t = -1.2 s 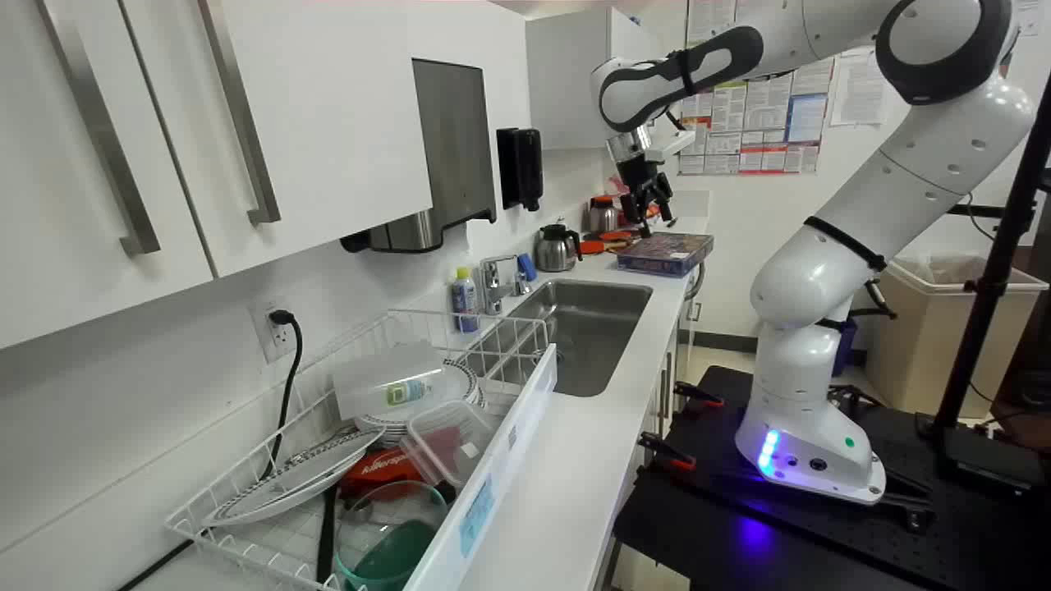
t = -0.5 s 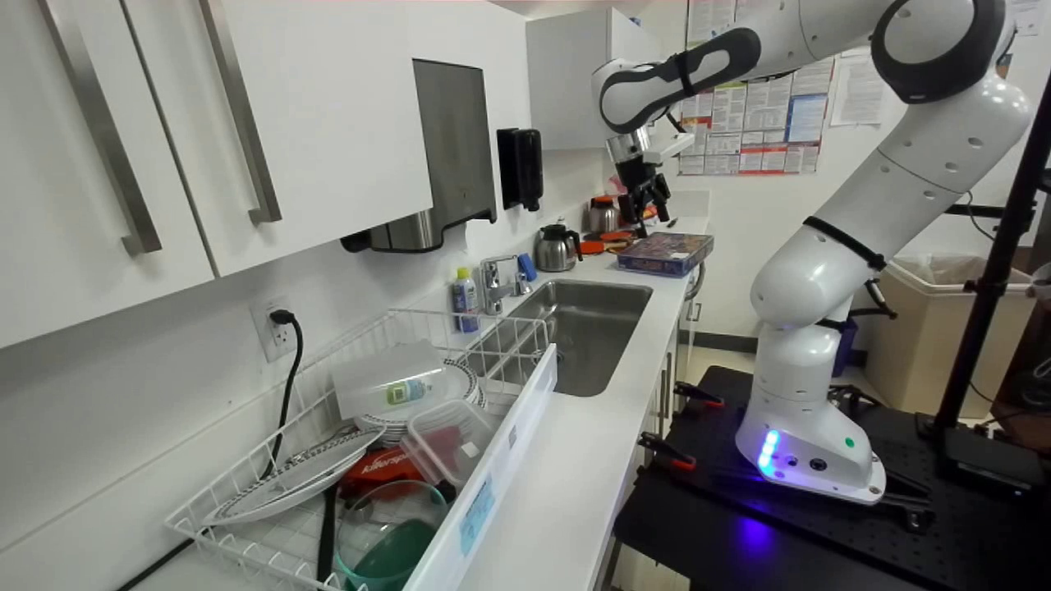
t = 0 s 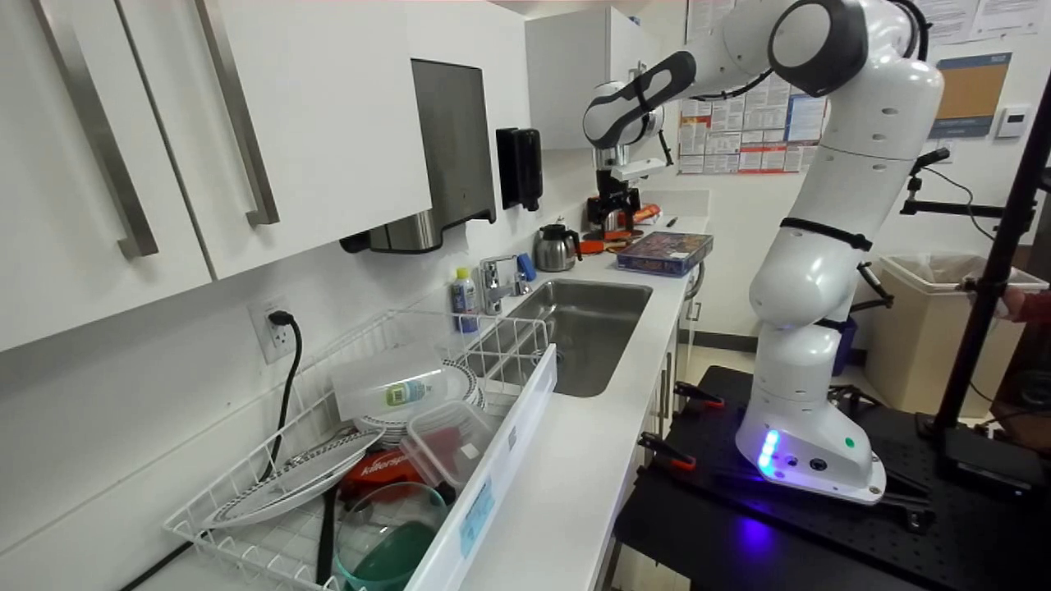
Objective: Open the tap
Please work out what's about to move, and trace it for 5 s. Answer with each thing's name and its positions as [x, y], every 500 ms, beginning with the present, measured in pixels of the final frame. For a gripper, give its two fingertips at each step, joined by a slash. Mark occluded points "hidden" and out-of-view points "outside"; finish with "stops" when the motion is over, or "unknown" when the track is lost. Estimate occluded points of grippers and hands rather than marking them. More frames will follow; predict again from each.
gripper: [627, 230]/[602, 238] [614, 230]/[587, 235] [597, 233]/[570, 233] [579, 242]/[554, 231] [575, 247]/[551, 234] [566, 253]/[545, 236] [544, 259]/[527, 238] [541, 262]/[524, 240] [533, 265]/[518, 243] [524, 266]/[509, 245] [511, 263]/[504, 253]

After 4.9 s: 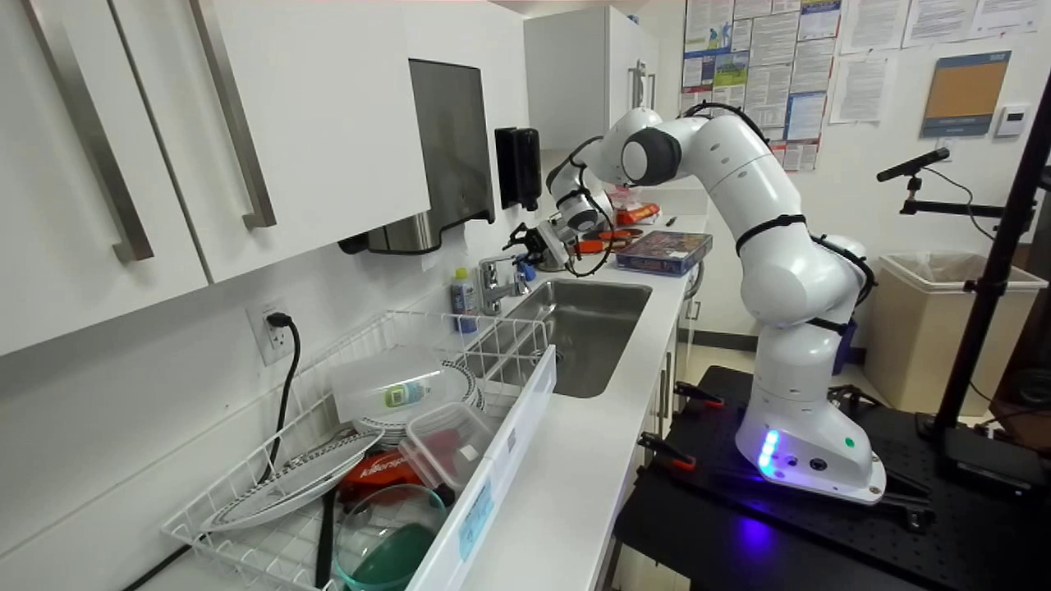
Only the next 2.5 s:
gripper: [514, 264]/[505, 250] [507, 258]/[505, 255] [502, 253]/[501, 251] [508, 249]/[503, 243] [532, 236]/[516, 219] [557, 233]/[535, 218]

